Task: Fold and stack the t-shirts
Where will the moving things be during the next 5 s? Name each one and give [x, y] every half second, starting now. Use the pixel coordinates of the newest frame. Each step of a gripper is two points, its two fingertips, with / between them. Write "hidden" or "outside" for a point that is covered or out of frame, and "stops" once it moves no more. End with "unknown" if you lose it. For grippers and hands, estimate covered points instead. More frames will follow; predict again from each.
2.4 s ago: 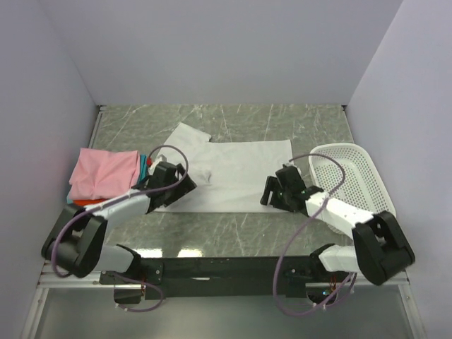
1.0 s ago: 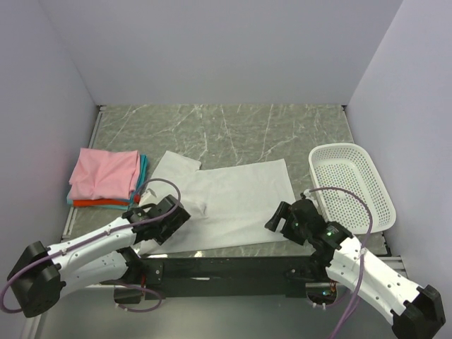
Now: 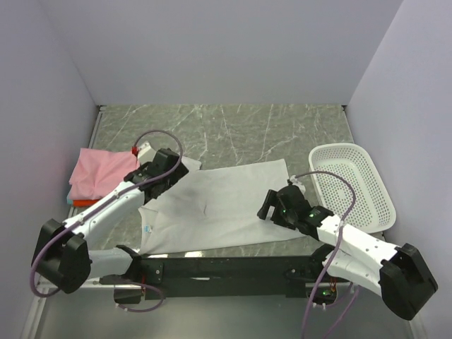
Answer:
robot's left gripper: [163, 184]/[182, 169] [166, 167]/[183, 152] [164, 158]/[177, 146] [166, 156]/[176, 148] [169, 156]/[170, 155] [173, 156]/[173, 156] [172, 159]/[172, 159] [174, 159]/[174, 159] [174, 162]/[174, 162] [173, 162]/[173, 162] [173, 170]/[173, 170]
robot's right gripper: [259, 214]/[278, 221] [263, 215]/[282, 223] [268, 201]/[288, 208] [267, 206]/[287, 214] [267, 206]/[287, 212] [273, 197]/[296, 203] [275, 162]/[295, 169] [274, 151]/[292, 157] [279, 158]/[291, 163] [284, 161]/[284, 161] [286, 162]/[286, 162]

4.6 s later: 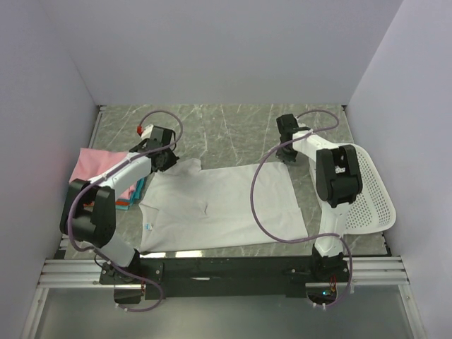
white t-shirt: [220, 206] [221, 208] [223, 211] [223, 214] stops
robot's left gripper: [173, 163]/[173, 163] [173, 173]/[173, 173] [166, 184]/[166, 184] [160, 190]/[160, 190] [157, 195]/[157, 195] [159, 209]/[159, 209] [165, 220]/[165, 220] [163, 232]/[170, 222] [158, 228]/[172, 209] [172, 222]/[189, 206] [174, 216]/[190, 200]
robot's right gripper: [285, 162]/[285, 162] [286, 162]/[286, 162] [291, 168]/[291, 168] [296, 174]/[296, 174] [296, 180]/[296, 180] [298, 191]/[298, 191] [297, 195]/[297, 195] [298, 192]/[302, 194] [281, 182]/[301, 189] [255, 195]/[274, 198] [257, 202]/[276, 205]

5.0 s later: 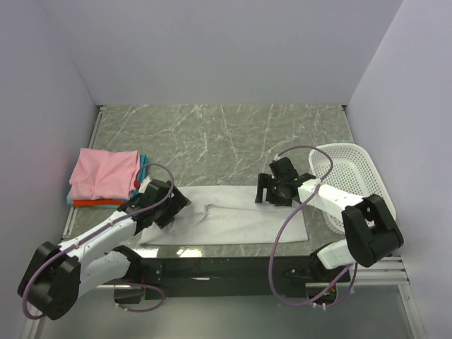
white t-shirt: [223, 215] [230, 205] [241, 193] [238, 195] stops
robot's left gripper: [173, 218]/[189, 202] [190, 180]/[207, 166] [222, 148]/[239, 138] [227, 147]/[243, 137] [230, 144]/[246, 134] [224, 139]/[245, 130] [211, 221]/[235, 217] [205, 259]/[227, 252] [207, 257]/[222, 251] [215, 256]/[216, 256] [217, 257]/[217, 257]
robot's right gripper: [256, 201]/[276, 204] [254, 220]/[273, 220] [241, 244]/[258, 239] [229, 257]/[245, 248] [237, 233]/[258, 228] [252, 226]/[273, 226] [259, 231]/[278, 232] [259, 234]/[278, 237] [260, 239]/[277, 243] [262, 242]/[276, 245] [262, 246]/[273, 248]

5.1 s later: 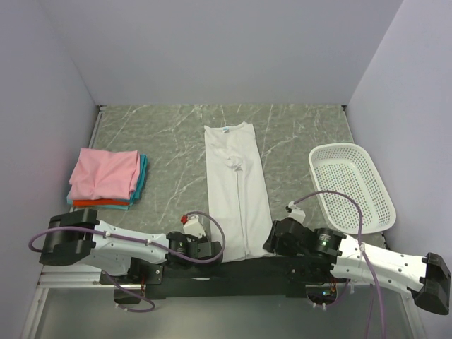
white t-shirt: [237, 194] [238, 195] [237, 189] [235, 178] [235, 170] [235, 167] stops
robot's left gripper: [216, 257]/[216, 257] [217, 258]/[217, 258] [218, 248]/[218, 248] [211, 212]/[211, 212] [212, 181]/[212, 181] [212, 168]/[212, 168] [209, 168]/[209, 168] [204, 168]/[216, 164] [195, 160]/[215, 153] [205, 194]/[224, 189] [210, 199]/[229, 194]
robot's right gripper: [264, 247]/[275, 249] [270, 254]/[272, 254] [266, 238]/[266, 238] [264, 201]/[264, 201] [261, 178]/[261, 178] [258, 166]/[258, 166] [257, 165]/[257, 165] [256, 164]/[259, 165] [256, 160]/[272, 165] [233, 182]/[250, 184] [223, 173]/[240, 174]

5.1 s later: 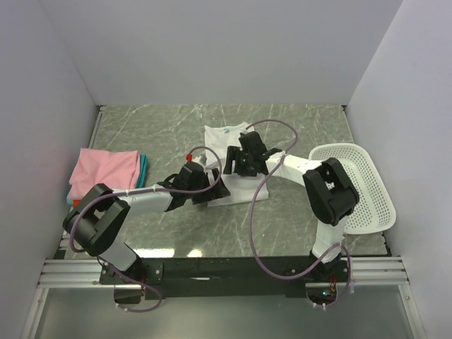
white t-shirt: [234, 166] [234, 165] [234, 165] [234, 165] [234, 165] [235, 167] [238, 174] [242, 186] [245, 190] [246, 190] [249, 188]
robot's left gripper: [211, 198]/[229, 193] [211, 197]/[230, 193] [209, 197]/[228, 192] [198, 204]/[216, 199] [204, 204]/[214, 201] [211, 204]/[211, 204] [213, 215]/[213, 215] [213, 212]/[213, 212] [211, 206]/[211, 206] [210, 184]/[210, 184] [212, 170]/[212, 170]
robot's right gripper: [225, 172]/[241, 173] [228, 139]/[244, 141] [249, 166]/[266, 168] [261, 188]/[276, 193] [265, 197]/[274, 200] [267, 198]/[268, 198] [271, 210]/[271, 210] [276, 209]/[276, 209] [278, 207]/[278, 207] [279, 192]/[279, 192] [281, 175]/[281, 175]

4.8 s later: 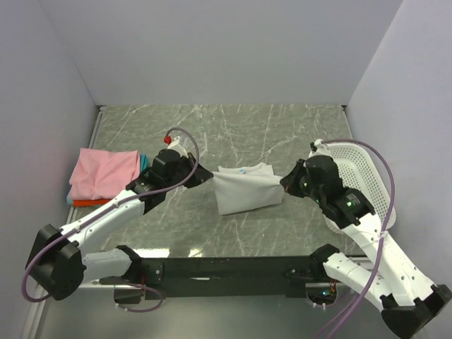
white t-shirt: [248, 189] [250, 186] [251, 181] [249, 177] stops
robot's left gripper: [212, 174]/[212, 174] [215, 163]/[215, 163] [219, 156]/[219, 156] [220, 152]/[220, 152] [214, 153]/[224, 149] [212, 156]/[231, 151] [222, 168]/[241, 163] [220, 169]/[239, 163] [216, 165]/[236, 159] [208, 171]/[229, 166] [214, 174]/[235, 169]
robot's right gripper: [282, 180]/[282, 180] [281, 168]/[281, 168] [280, 158]/[280, 158] [277, 155]/[277, 155] [272, 152]/[278, 155] [270, 154]/[285, 160] [257, 175]/[272, 182] [259, 180]/[273, 189] [268, 175]/[284, 184] [278, 181]/[295, 187] [275, 187]/[293, 192]

